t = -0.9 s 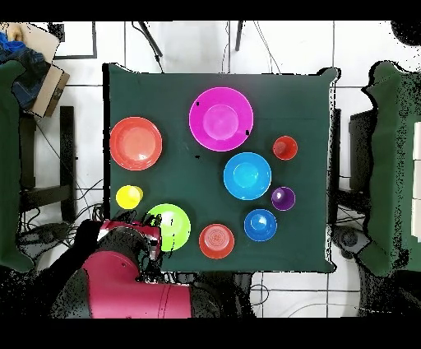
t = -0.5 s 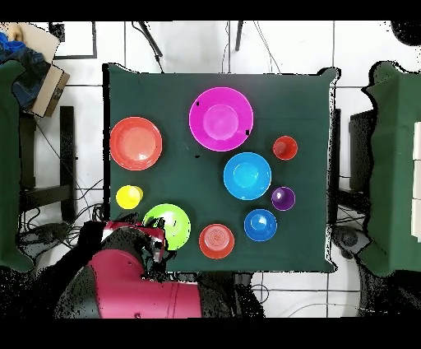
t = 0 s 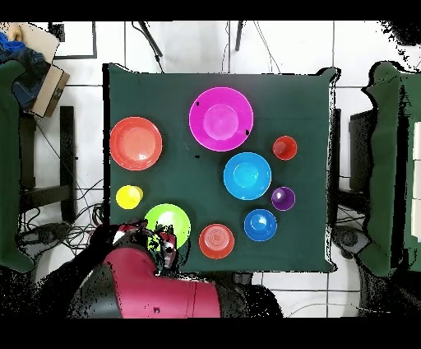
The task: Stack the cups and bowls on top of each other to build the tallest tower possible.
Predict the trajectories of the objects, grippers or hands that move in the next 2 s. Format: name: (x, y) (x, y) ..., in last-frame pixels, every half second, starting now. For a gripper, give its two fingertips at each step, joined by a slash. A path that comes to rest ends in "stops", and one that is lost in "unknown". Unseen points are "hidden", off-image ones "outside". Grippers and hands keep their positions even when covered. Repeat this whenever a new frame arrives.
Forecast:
gripper: (146, 219)/(165, 223) (151, 199)/(170, 203) (156, 184)/(174, 187) (161, 177)/(177, 179) (163, 176)/(178, 177)

